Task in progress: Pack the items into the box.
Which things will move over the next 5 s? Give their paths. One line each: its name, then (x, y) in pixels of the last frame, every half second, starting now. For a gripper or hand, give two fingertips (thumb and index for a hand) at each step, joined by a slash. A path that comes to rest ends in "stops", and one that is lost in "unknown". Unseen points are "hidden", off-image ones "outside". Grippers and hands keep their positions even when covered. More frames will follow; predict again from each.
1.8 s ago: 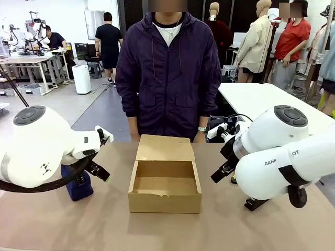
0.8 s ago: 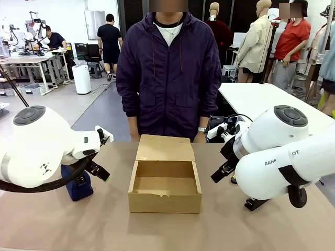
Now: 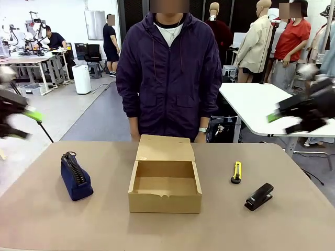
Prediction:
hand on the left: (140, 145)/(138, 151) (141, 144)/(139, 151) (142, 144)/(140, 150) (140, 143)/(138, 150) (134, 144)/(132, 150) (130, 144)/(127, 151) (133, 143)/(130, 151) (142, 144)/(140, 151) (148, 143)/(146, 150) (142, 144)/(140, 151) (140, 143)/(138, 150)
hand on the right: (194, 145)/(197, 152) (210, 149)/(220, 158) (226, 153)/(242, 164) (235, 156)/(255, 168) (234, 158)/(255, 169) (229, 156)/(248, 165) (209, 141)/(215, 146) (203, 143)/(206, 150) (205, 147)/(208, 153) (202, 147)/(204, 153) (195, 143)/(198, 150)
robot's left gripper: (41, 121)/(29, 138) outside outside outside stops
robot's right gripper: (285, 133)/(268, 121) outside outside outside outside (308, 172)/(287, 159) (284, 171)/(264, 174) (290, 177)/(269, 179) (283, 189)/(262, 192) (272, 184)/(258, 192) (261, 182)/(270, 199)

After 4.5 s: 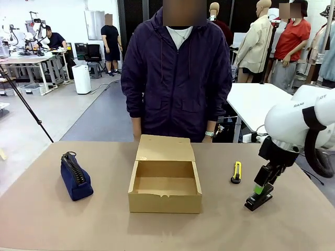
black stapler: (259, 197) (259, 197) (259, 197) (259, 197) (259, 197) (259, 197) (259, 197) (264, 191) (269, 185) (277, 169) (278, 160)
hand on the right: (202, 147)/(204, 153) (195, 143)/(198, 150) (192, 142)/(196, 149) (195, 145)/(198, 152) stops
robot's right gripper: (272, 184)/(258, 192) (261, 182)/(270, 199) (259, 178)/(276, 196) (256, 179)/(273, 197) (254, 187)/(274, 202) (252, 188)/(271, 204) (256, 193)/(269, 205) (258, 197)/(265, 203) (261, 196)/(267, 202) (282, 162)/(287, 168) (281, 164)/(286, 171)

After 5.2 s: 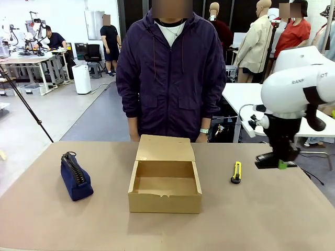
black stapler: (275, 160) (197, 144) (173, 167) (165, 182) (166, 187) stops
robot's right gripper: (276, 161)/(281, 168) (203, 145)/(206, 150) (171, 169)/(173, 175) (168, 187)/(170, 193) (169, 187)/(171, 194) (170, 179)/(175, 193) (177, 157)/(183, 172) (228, 136)/(229, 142) (293, 138)/(289, 132) (321, 151)/(316, 136) (316, 149)/(311, 137)

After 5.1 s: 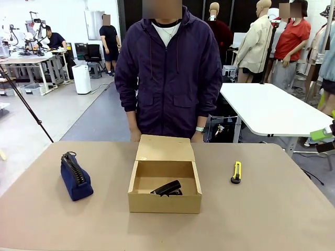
hand on the left: (141, 139)/(137, 146) (114, 119)/(105, 121) (103, 129)/(88, 135) (98, 140)/(79, 149) (98, 140)/(79, 149) (108, 138)/(94, 145) (133, 134)/(132, 137) (138, 140)/(135, 146) (144, 141)/(141, 148) stops
hand on the right: (191, 143)/(194, 150) (190, 143)/(194, 151) (188, 142)/(192, 149) (185, 141)/(190, 149) (184, 141)/(189, 149) (185, 142)/(188, 150) (186, 144)/(190, 151) (191, 144)/(194, 151) (197, 144)/(200, 151) stops
robot's left gripper: outside outside outside outside outside (69, 130)/(41, 132) (73, 139)/(47, 136) (73, 147)/(45, 146) (83, 157)/(57, 159) (82, 159)/(57, 167) (85, 154)/(62, 165)

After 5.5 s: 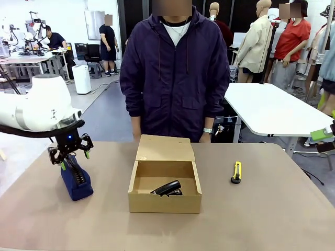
navy zippered pencil case: (76, 177) (76, 177) (76, 177) (73, 168) (66, 152) (60, 136) (57, 130) (66, 129) (114, 126) (156, 141) (161, 150)
robot's left gripper: (87, 158)/(64, 168) (87, 167)/(64, 177) (84, 173)/(64, 182) (80, 176)/(70, 180) (74, 174)/(72, 175) (66, 148)/(64, 149) (62, 127)/(60, 127) (64, 130)/(63, 130) (127, 124)/(126, 124) (161, 143)/(161, 142) (165, 151)/(166, 150)

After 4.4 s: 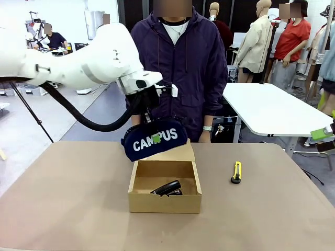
navy zippered pencil case: (155, 139) (160, 148) (165, 158) (165, 172) (164, 180) stops
robot's left gripper: (159, 140)/(158, 139) (165, 150)/(166, 149) (167, 155)/(167, 154) (167, 177)/(167, 176) (167, 184)/(167, 183) (166, 185)/(166, 177) (166, 168)/(164, 156) (159, 136)/(151, 127) (104, 92)/(96, 104) (49, 101)/(49, 125) (53, 98)/(52, 122)

